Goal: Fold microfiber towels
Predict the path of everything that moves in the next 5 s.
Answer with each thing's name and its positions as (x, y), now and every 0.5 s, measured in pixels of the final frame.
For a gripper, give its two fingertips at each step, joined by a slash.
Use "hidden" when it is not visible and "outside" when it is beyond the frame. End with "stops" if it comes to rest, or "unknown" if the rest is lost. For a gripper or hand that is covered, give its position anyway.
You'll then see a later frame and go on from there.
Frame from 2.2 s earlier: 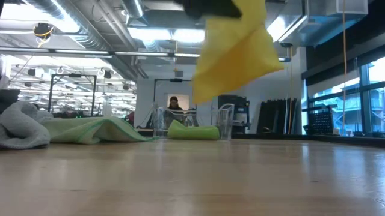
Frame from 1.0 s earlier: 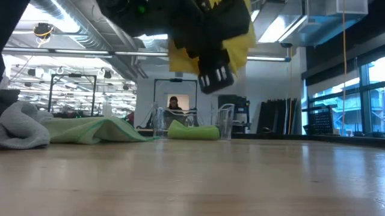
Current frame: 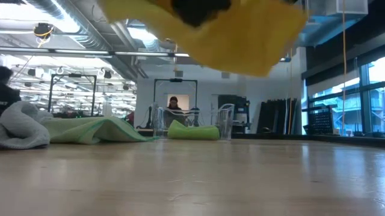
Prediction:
yellow microfiber towel: (220, 25) (226, 71) (234, 116) (246, 146) (256, 142) (254, 143) (250, 150) (253, 152) (263, 156) (272, 161) (278, 163)
robot's left gripper: outside/(229, 3) (236, 28)/(245, 31) (266, 79)/(275, 78) (246, 113)/(246, 116) (238, 116)/(240, 122) (242, 115)/(245, 121) (240, 118)/(244, 124) (233, 112)/(237, 119) (232, 109)/(237, 116) (272, 69)/(280, 71) (334, 21)/(343, 13)
robot's right gripper: (286, 8)/(286, 8) (310, 77)/(310, 77) (313, 121)/(313, 121) (291, 118)/(291, 117) (269, 70)/(269, 70) (272, 82)/(272, 80) (264, 79)/(266, 73) (357, 93)/(324, 103) (373, 147)/(342, 147) outside outside

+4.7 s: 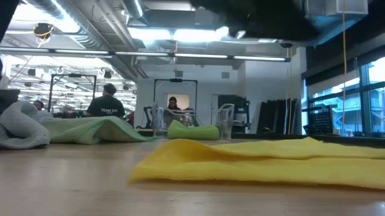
robot's left gripper: (313, 35)/(322, 31) (364, 15)/(376, 8) outside (331, 106)/(338, 112) (297, 100)/(301, 106) (300, 97)/(303, 104) (297, 97)/(301, 104) (304, 83)/(309, 90) (329, 31)/(340, 35) (333, 57)/(343, 62) (315, 56)/(327, 66)
robot's right gripper: outside outside outside outside outside outside outside (381, 75)/(381, 76) (336, 74)/(335, 75) (319, 68)/(319, 68) (318, 66)/(317, 67)

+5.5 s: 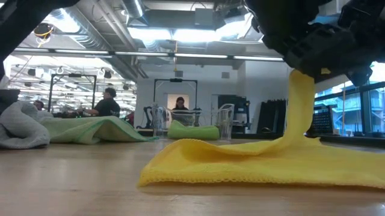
yellow microfiber towel: (278, 158) (278, 158) (276, 154) (272, 151) (265, 146) (248, 150) (253, 151) (253, 152) (256, 154) (258, 156) (260, 159)
robot's left gripper: (304, 63)/(317, 73) (298, 68)/(306, 75) (300, 73)/(300, 73) (271, 82)/(271, 82) (237, 92)/(237, 92) (221, 101)/(221, 101) (199, 100)/(200, 104) (193, 101)/(193, 105) (205, 76)/(207, 80) (202, 137)/(205, 143) (199, 150)/(203, 156)
robot's right gripper: (316, 60)/(316, 61) (316, 59)/(315, 59) (319, 57)/(318, 60) (376, 44)/(358, 60) outside outside outside outside (314, 101)/(311, 98) (286, 131)/(284, 129) (287, 142)/(287, 141)

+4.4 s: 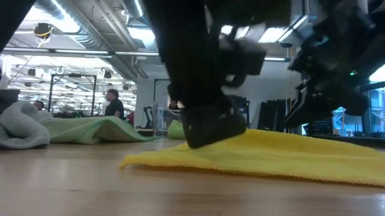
yellow microfiber towel: (257, 156) (259, 158) (265, 162) (256, 160) (256, 160) (256, 160) (256, 160) (256, 160) (256, 160) (256, 160) (258, 157)
robot's left gripper: (208, 131)/(210, 137) (197, 150)/(200, 156) (194, 145)/(196, 151) (199, 80)/(201, 85) (201, 108)/(202, 111) (183, 108)/(184, 107) (174, 121)/(175, 120) (174, 121)/(175, 120) (175, 120)/(176, 120) (180, 118)/(181, 117) (182, 116)/(183, 116)
robot's right gripper: (286, 125)/(284, 124) (289, 143)/(288, 142) (286, 140)/(285, 140) (273, 103)/(271, 105) (285, 89)/(282, 90) (280, 105)/(279, 109) (280, 118)/(281, 122) (281, 125)/(283, 133) (292, 137)/(291, 141) (285, 139)/(285, 140) (283, 132)/(283, 132)

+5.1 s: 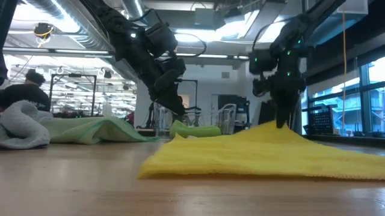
yellow microfiber towel: (259, 156) (259, 153) (260, 152) (260, 150) (260, 146) (259, 144) (259, 143) (260, 144) stops
robot's left gripper: (183, 115)/(184, 115) (188, 111)/(189, 110) (217, 78)/(217, 75) (245, 93)/(245, 90) (252, 100)/(253, 98) (223, 124)/(222, 126) (198, 131)/(198, 133) (188, 131)/(187, 132) (183, 132)/(183, 133) (187, 131)/(187, 131) (203, 129)/(202, 130)
robot's right gripper: (281, 125)/(281, 125) (282, 110)/(282, 110) (284, 110)/(283, 110) (280, 105)/(280, 105) (283, 85)/(282, 85) (289, 87)/(289, 87) (292, 88)/(292, 88) stops

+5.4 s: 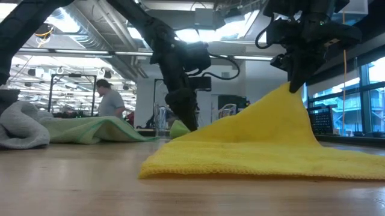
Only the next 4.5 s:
yellow microfiber towel: (261, 146) (261, 146) (261, 146) (261, 146) (257, 143) (256, 142) (264, 131) (270, 126) (274, 145) (272, 138)
robot's left gripper: (196, 132)/(194, 133) (191, 141)/(189, 143) (188, 142)/(186, 144) (185, 144)/(184, 144) (184, 128)/(184, 128) (176, 126)/(176, 126) (180, 95)/(180, 95) (186, 75)/(186, 75) (170, 123)/(170, 123) (187, 118)/(187, 118)
robot's right gripper: (295, 89)/(294, 89) (294, 88)/(294, 89) (295, 89)/(294, 89) (295, 89)/(294, 89) (296, 90)/(295, 90) (308, 91)/(307, 92) (345, 77)/(344, 78) outside outside (374, 94)/(372, 94)

